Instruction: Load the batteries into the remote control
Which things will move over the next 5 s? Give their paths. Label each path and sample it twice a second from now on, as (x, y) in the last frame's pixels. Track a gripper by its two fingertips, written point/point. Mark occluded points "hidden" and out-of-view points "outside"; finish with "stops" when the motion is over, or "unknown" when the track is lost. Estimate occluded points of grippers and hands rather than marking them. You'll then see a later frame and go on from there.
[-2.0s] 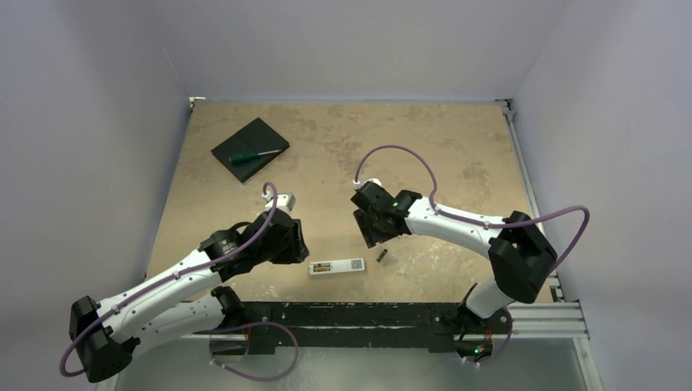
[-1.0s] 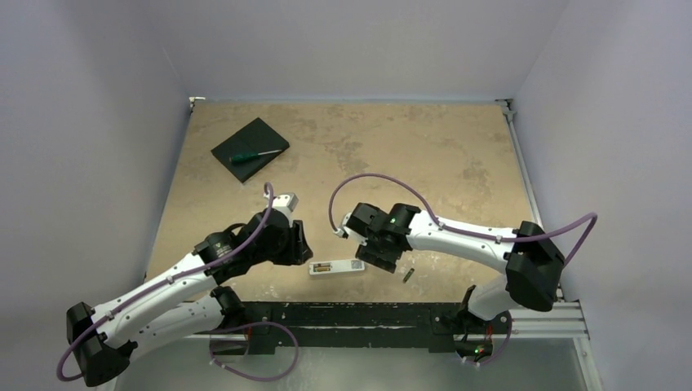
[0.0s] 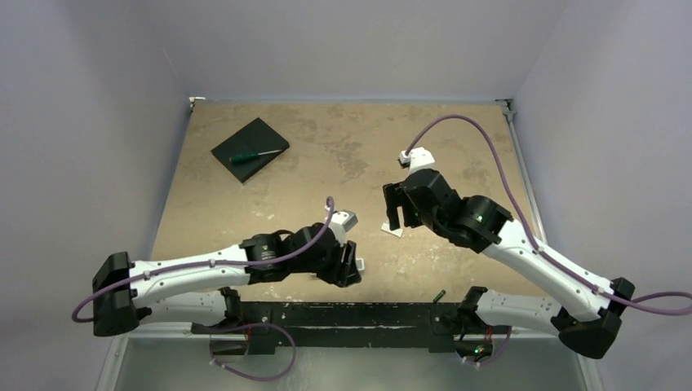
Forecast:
robot's left gripper: (349, 272)/(360, 277) (391, 292)/(404, 300) (417, 297)/(432, 307) (427, 290)/(441, 300) (435, 286)/(445, 294) (435, 294)/(443, 301) (436, 295)/(438, 297) (428, 295)/(428, 295) (389, 291)/(390, 292) (371, 256)/(371, 257) (376, 238)/(376, 239)
robot's right gripper: (389, 211)/(416, 203) (396, 215)/(426, 212) (405, 210)/(436, 209) (407, 209)/(438, 209) (407, 211)/(438, 209) (405, 211)/(436, 209) (405, 211)/(436, 209) (403, 213)/(434, 211) (398, 218)/(428, 213) (392, 212)/(422, 206) (400, 206)/(432, 203)

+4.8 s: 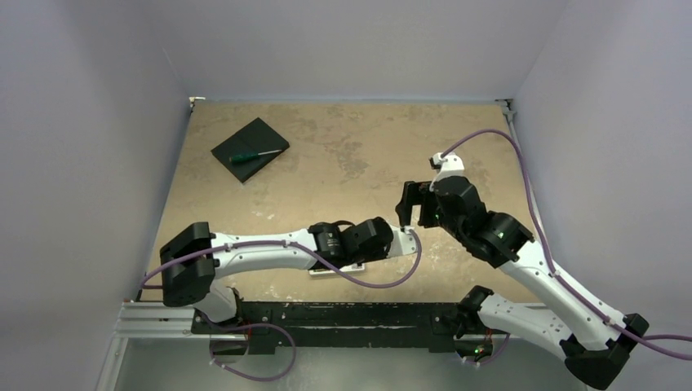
small dark battery: hidden hidden hidden hidden hidden (353, 241) (354, 248) (356, 257) (356, 257) hidden hidden
robot's left gripper: (373, 242)/(373, 243) (361, 232)/(361, 233) (351, 237)/(351, 238) (350, 224)/(352, 240) (342, 206)/(351, 237) (310, 198)/(336, 221) (291, 221)/(322, 232) (289, 246)/(319, 249) (288, 247)/(318, 248) stops
robot's right gripper: (396, 208)/(427, 204) (411, 210)/(444, 211) (411, 212)/(443, 214) (409, 213)/(442, 214) (405, 211)/(438, 207) (387, 215)/(415, 198) (373, 225)/(389, 198) (368, 244)/(376, 219) (368, 254)/(374, 230) (365, 260)/(372, 237) (363, 267)/(369, 243)

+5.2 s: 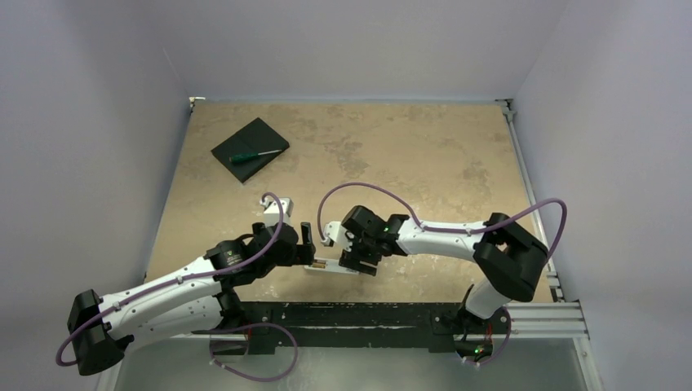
white remote control: (332, 267) (328, 267) (326, 268) (325, 268) (325, 268) (325, 268) (332, 267) (353, 268) stops
robot's left gripper: (283, 248)/(313, 248) (283, 247)/(313, 248) (283, 247)/(313, 248) (283, 248)/(313, 248) (284, 252)/(314, 249) (291, 268)/(318, 264) (306, 271)/(332, 267) (329, 261)/(353, 259) (321, 259)/(346, 258) (300, 242)/(327, 241) (283, 234)/(311, 232)
robot's right gripper: (362, 269)/(366, 247) (358, 266)/(362, 248) (356, 262)/(357, 255) (356, 258)/(356, 256) (357, 247)/(358, 245) (360, 240)/(361, 237) (364, 238)/(365, 236) (370, 241)/(371, 239) (371, 243)/(372, 241) (366, 248)/(367, 245) (356, 256)/(357, 254)

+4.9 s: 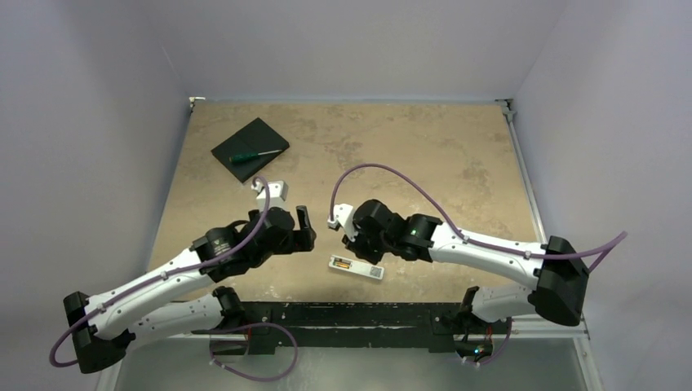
robot's left gripper: (285, 235)/(314, 233) (269, 229)/(298, 226) (264, 230)/(293, 227) (263, 231)/(292, 228) (263, 231)/(292, 228) (263, 231)/(292, 228) (264, 232)/(293, 229) (276, 239)/(304, 237) (293, 247)/(320, 246) (302, 255)/(328, 255) (308, 255)/(333, 256)
robot's right gripper: (357, 255)/(358, 252) (349, 261)/(350, 259) (347, 263)/(348, 261) (346, 263)/(347, 261) (346, 263)/(348, 260) (346, 264)/(348, 259) (345, 265)/(349, 258) (350, 259)/(354, 252) (361, 264)/(368, 259) (367, 280)/(367, 280) (369, 281)/(369, 281)

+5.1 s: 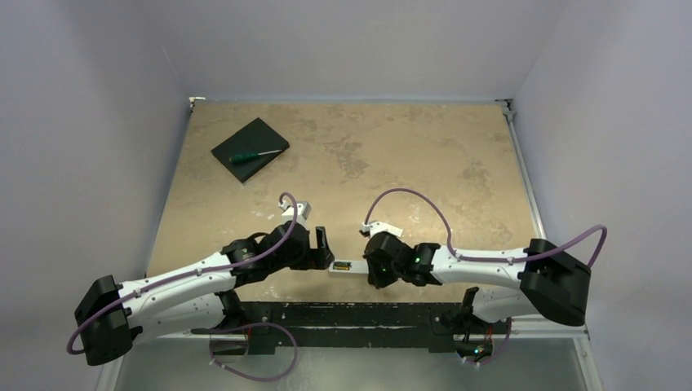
robot's left gripper: (307, 256)/(333, 257) (307, 260)/(332, 261) (316, 269)/(334, 269) (325, 272)/(337, 270) (329, 271)/(337, 270) (330, 271)/(335, 270) stops
robot's right gripper: (370, 280)/(370, 280) (365, 274)/(366, 274) (357, 269)/(360, 268) (353, 266)/(358, 265) (350, 265)/(355, 263) (348, 263)/(354, 262) (347, 264)/(350, 263) stops

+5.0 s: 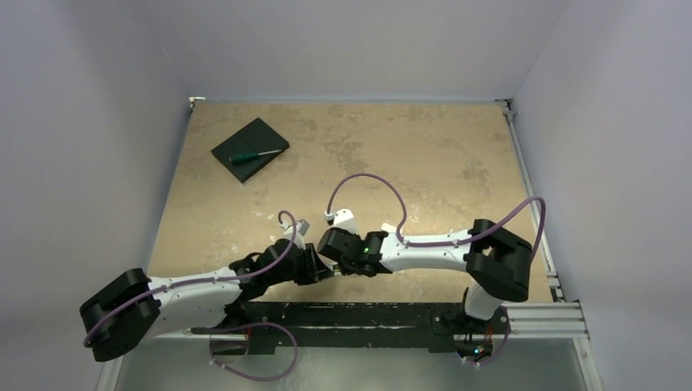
small dark battery: (341, 267) (341, 267) (341, 268) (341, 268) (341, 268) (341, 268) (341, 268) hidden (354, 274) (358, 272) (359, 271)
robot's left gripper: (329, 273)/(332, 273) (324, 274)/(329, 273) (321, 273)/(328, 272) (318, 268)/(330, 268) (322, 255)/(339, 256) (331, 258)/(347, 261) (338, 261)/(351, 264) (338, 267)/(349, 269) (337, 271)/(348, 273) (335, 270)/(346, 272) (328, 270)/(341, 272)
robot's right gripper: (346, 265)/(347, 264) (345, 266)/(348, 265) (346, 263)/(353, 260) (357, 251)/(370, 247) (372, 258)/(386, 254) (380, 277)/(391, 275) (376, 277)/(381, 276) (369, 264)/(373, 264) (359, 252)/(363, 251) (355, 249)/(358, 249) (357, 238)/(364, 236)

